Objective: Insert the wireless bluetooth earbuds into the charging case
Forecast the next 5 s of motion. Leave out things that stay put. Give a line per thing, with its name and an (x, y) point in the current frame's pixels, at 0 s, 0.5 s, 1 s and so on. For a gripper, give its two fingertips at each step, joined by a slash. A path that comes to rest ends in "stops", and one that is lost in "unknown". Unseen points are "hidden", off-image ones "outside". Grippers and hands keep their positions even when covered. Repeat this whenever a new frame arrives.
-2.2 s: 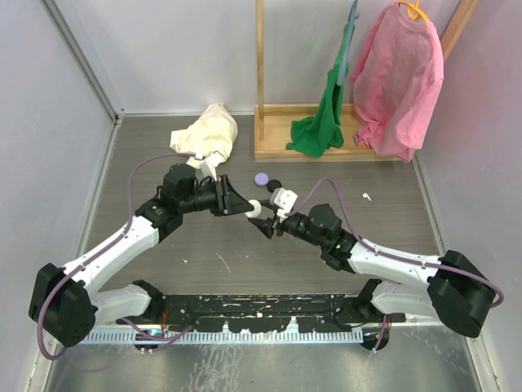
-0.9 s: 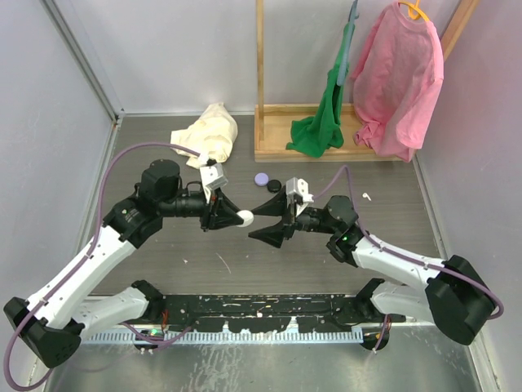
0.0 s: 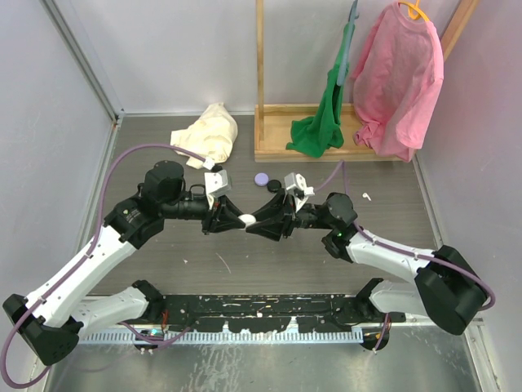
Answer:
robot's left gripper: (244, 218)/(245, 224) (244, 218)/(245, 224) (244, 218)/(245, 224) (240, 209)/(245, 229) (239, 209)/(244, 225) (246, 221)/(247, 226) (247, 221)/(248, 226) (246, 219)/(247, 224) (244, 213)/(246, 227) (238, 204)/(245, 221) (232, 195)/(243, 213)

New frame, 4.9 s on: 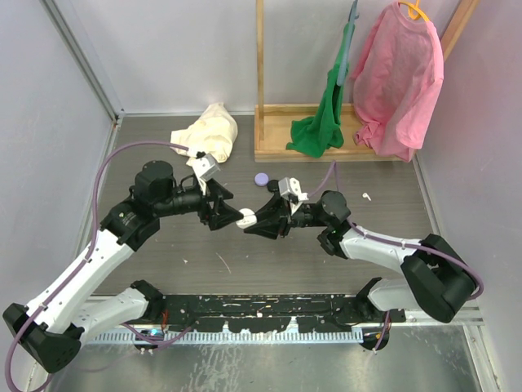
white charging case: (246, 219) (247, 223) (248, 220) (249, 220) (247, 223) (247, 220) (253, 214) (261, 211) (264, 208) stops
robot's left gripper: (233, 196)/(243, 214) (229, 191)/(243, 210) (237, 200)/(246, 222) (239, 204)/(247, 221) (235, 199)/(246, 216) (230, 194)/(246, 212) (202, 180)/(228, 189) (160, 187)/(187, 179) (137, 220)/(153, 203) (137, 228)/(146, 216) (142, 227)/(146, 221)
robot's right gripper: (244, 229)/(243, 222) (245, 232)/(245, 224) (245, 229)/(244, 221) (245, 229)/(245, 222) (245, 234)/(244, 226) (244, 231)/(244, 223) (251, 223)/(253, 216) (258, 220)/(261, 214) stops

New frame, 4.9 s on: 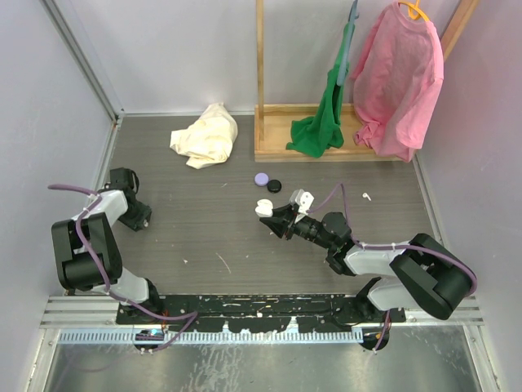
white charging case: (264, 208) (264, 208) (268, 204) (272, 201) (273, 201) (273, 201) (273, 201) (273, 201) (273, 202) (270, 204) (266, 203)
white earbud: (146, 224) (162, 219) (200, 222) (225, 227) (227, 228) (223, 228) (223, 227) (223, 226) (224, 224) (229, 211) (240, 193)
robot's left gripper: (141, 228)/(146, 221) (151, 222)/(153, 220) (203, 219)/(206, 219) (222, 226)/(229, 229) (210, 225)/(222, 228) (214, 223)/(227, 224) (218, 225)/(227, 225) (220, 225)/(225, 225) (221, 225)/(224, 225) (227, 205)/(230, 205) (239, 186)/(242, 187)
robot's right gripper: (261, 218)/(264, 212) (261, 218)/(264, 212) (264, 212)/(268, 207) (269, 210)/(273, 204) (269, 209)/(273, 204) (269, 209)/(273, 204) (269, 209)/(273, 204) (269, 209)/(273, 204) (268, 210)/(273, 205) (265, 214)/(269, 209) (261, 214)/(265, 207)

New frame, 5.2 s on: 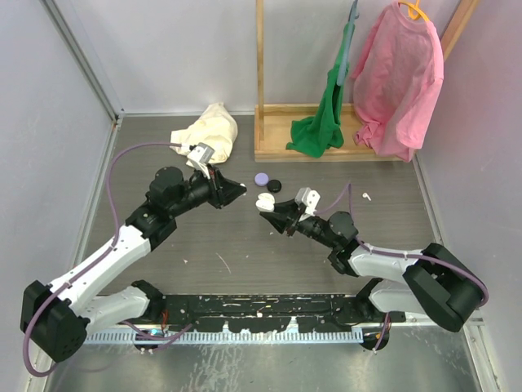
white charging case: (265, 203) (264, 200) (264, 199) (264, 198) (264, 198) (264, 198) (264, 199) (260, 199) (256, 201) (254, 205) (253, 207)
white earbud: (243, 187) (250, 190) (256, 192) (258, 193) (259, 193) (259, 194) hidden hidden hidden hidden hidden
robot's left gripper: (242, 186)/(245, 187) (251, 189)/(252, 191) (255, 192)/(257, 194) (259, 194)/(261, 196) (259, 192)/(261, 194) (259, 193)/(261, 195) (257, 194)/(262, 200) (247, 195)/(256, 209) (244, 204)/(251, 219) (249, 204)/(252, 214) (251, 207)/(253, 213)
robot's right gripper: (261, 212)/(265, 205) (260, 210)/(263, 203) (259, 208)/(262, 201) (258, 208)/(262, 201) (258, 208)/(261, 201) (258, 208)/(261, 201) (258, 208)/(261, 201) (257, 208)/(259, 202) (250, 212)/(252, 205) (248, 218)/(249, 210) (248, 219)/(248, 211)

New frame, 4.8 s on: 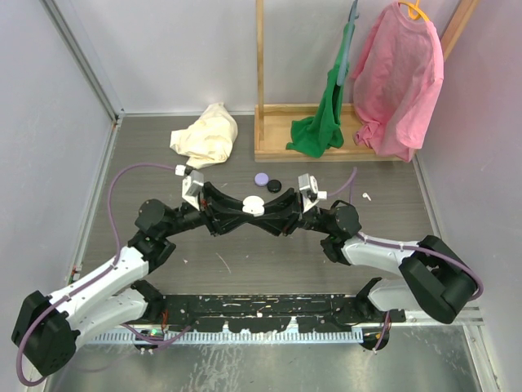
white charging case: (254, 206) (251, 208) (245, 212) (249, 221) (250, 227) (250, 228) (250, 228) (249, 227) (249, 224) (249, 222) (246, 217)
robot's left gripper: (251, 206)/(253, 213) (250, 208)/(252, 214) (242, 209)/(244, 215) (246, 218)/(248, 223) (249, 225)/(251, 230) (249, 225)/(250, 231) (249, 222)/(252, 235) (250, 227)/(252, 232) (250, 226)/(251, 231) stops
robot's right gripper: (248, 219)/(248, 211) (248, 220)/(248, 211) (259, 221)/(267, 202) (264, 221)/(273, 203) (254, 226)/(255, 208) (253, 229)/(253, 223) (253, 229)/(252, 223) (252, 227)/(252, 221) (252, 223)/(253, 211) (252, 217)/(256, 202) (254, 206)/(262, 191)

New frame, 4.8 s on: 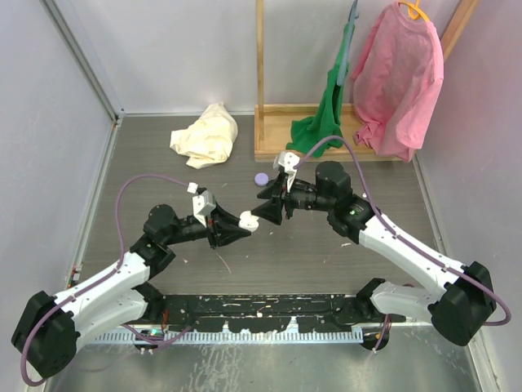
white charging case: (249, 221) (240, 209) (237, 207) stops
white earbud: (366, 197) hidden hidden hidden hidden (332, 213) (316, 224) stops
robot's left gripper: (249, 225)/(250, 231) (241, 213)/(243, 217) (236, 210)/(239, 214) stops
robot's right gripper: (253, 211)/(258, 195) (278, 189)/(294, 179) (334, 189)/(353, 191) (360, 193)/(374, 199) (360, 195)/(365, 197) (330, 208)/(335, 209) (310, 221)/(319, 222) (314, 228)/(323, 228) (313, 221)/(320, 221) stops

